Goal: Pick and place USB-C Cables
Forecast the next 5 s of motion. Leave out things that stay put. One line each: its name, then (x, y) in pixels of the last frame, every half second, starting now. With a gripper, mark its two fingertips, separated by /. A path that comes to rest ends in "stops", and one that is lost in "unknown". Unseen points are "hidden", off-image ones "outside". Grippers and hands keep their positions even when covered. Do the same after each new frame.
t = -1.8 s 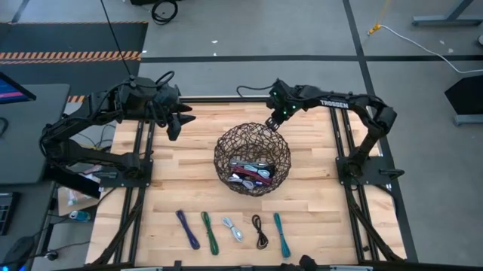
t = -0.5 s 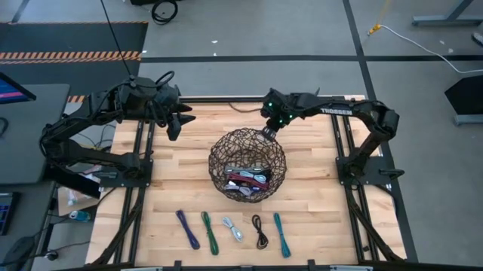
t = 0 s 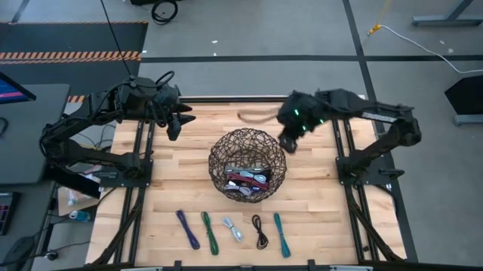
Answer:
teal bundled cable: (281, 235) (281, 235) (281, 235) (281, 235) (281, 235) (282, 236) (278, 221) (268, 188) (258, 162) (254, 172) (250, 178)
robot's right gripper: (277, 138)/(277, 138) (285, 183)/(286, 182) (281, 224)/(289, 216) (278, 244)/(288, 236) (275, 241)/(284, 234) (281, 239)/(287, 235) (285, 232)/(286, 231) (259, 171)/(259, 170) (262, 164)/(262, 163) (247, 169)/(247, 168) (249, 171)/(248, 170)

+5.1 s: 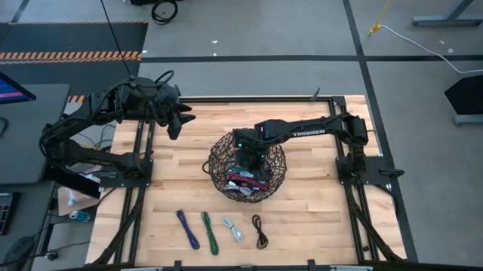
robot's left gripper: (192, 110)/(196, 116) (192, 110)/(196, 117) (184, 123)/(188, 129) (188, 146)/(194, 151) (188, 182)/(195, 186) (172, 220)/(181, 219) (176, 228)/(185, 228) (180, 230)/(186, 230) (186, 232)/(195, 231) stops
robot's right gripper: (249, 173)/(249, 172) (248, 174)/(246, 168) (255, 121)/(256, 112) (277, 98)/(279, 89) (280, 101)/(282, 92) (280, 98)/(282, 89) (281, 93)/(284, 84) (280, 98)/(282, 89) stops

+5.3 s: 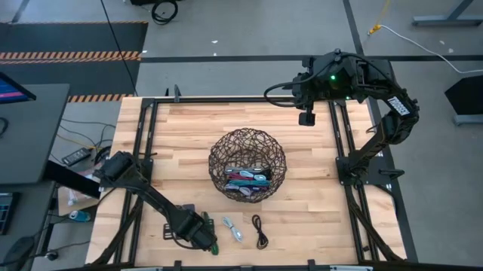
purple bundled cable: (190, 229) (192, 224) (209, 172) (230, 142) (241, 148) (240, 157) (241, 162) (243, 162) stops
robot's left gripper: (186, 234)/(193, 233) (195, 226)/(195, 226) (212, 177)/(213, 177) (229, 137)/(229, 137) (241, 149)/(241, 149) (238, 159)/(238, 159) (241, 162)/(241, 164) (244, 158)/(245, 165) (246, 151)/(249, 158) (216, 132)/(221, 140) (208, 136)/(212, 143)
robot's right gripper: (282, 99)/(282, 89) (282, 99)/(282, 90) (282, 99)/(282, 90) (281, 99)/(283, 90) (278, 95)/(281, 87) (277, 94)/(279, 85) (277, 94)/(279, 85) (277, 94)/(279, 85) (275, 99)/(276, 91) (287, 142)/(287, 134) (278, 187)/(279, 179)

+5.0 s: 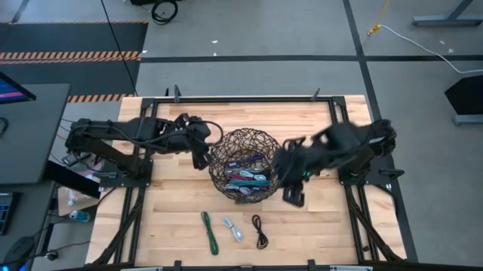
black bundled cable: (260, 232) (260, 232) (260, 232) (260, 232) (260, 232) (260, 232) (260, 232) (261, 234) (261, 236) (258, 232) (257, 190)
robot's left gripper: (208, 136)/(212, 143) (207, 144)/(210, 152) (207, 156)/(211, 165) (207, 163)/(209, 172) stops
robot's right gripper: (278, 187)/(279, 179) (274, 219)/(278, 212) (265, 252)/(270, 246) (258, 244)/(265, 239) (257, 253)/(266, 248) (261, 252)/(270, 247) (257, 246)/(266, 240) (261, 250)/(269, 244) (266, 247)/(267, 246) (266, 248)/(266, 248) (258, 199)/(258, 199)

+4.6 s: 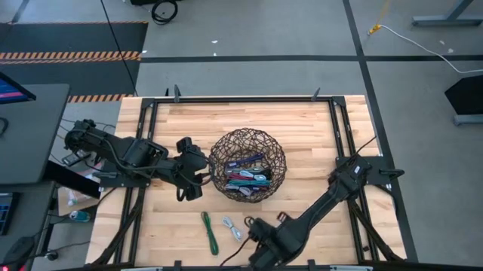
black bundled cable: (257, 231) (257, 179) (254, 126) (251, 116) (248, 138) (250, 162) (253, 167) stops
robot's left gripper: (209, 164)/(211, 173) (209, 164)/(211, 173) (209, 163)/(210, 173) (209, 164)/(211, 173) (209, 164)/(211, 173) (209, 164)/(211, 173) (209, 164)/(211, 173) (209, 164)/(211, 173) (208, 165)/(211, 173) (204, 185)/(207, 193) (212, 207)/(215, 214)
robot's right gripper: (267, 240)/(267, 240) (256, 186)/(256, 186) (261, 135)/(261, 135) (258, 123)/(258, 123) (255, 145)/(255, 144) (259, 169)/(259, 169) (256, 169)/(256, 167) (250, 164)/(250, 160) (254, 118)/(254, 112) (279, 94)/(281, 88) (279, 98)/(281, 92)

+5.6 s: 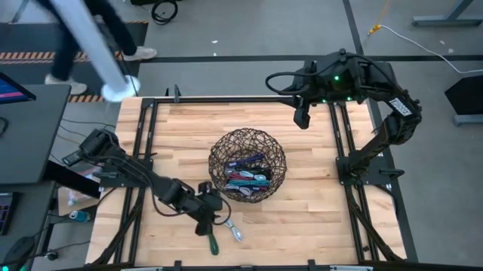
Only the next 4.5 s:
green bundled cable: (210, 233) (210, 233) (210, 233) (210, 233) (210, 231) (211, 230) (211, 230) (211, 230) (214, 227) (218, 223)
robot's left gripper: (219, 208)/(220, 216) (200, 210)/(199, 218) (203, 216)/(198, 224) (209, 217)/(204, 224) (210, 216)/(204, 221) (214, 216)/(208, 221) (215, 213)/(209, 218) (214, 214)/(208, 219) (212, 213)/(206, 218) (210, 214)/(209, 214)

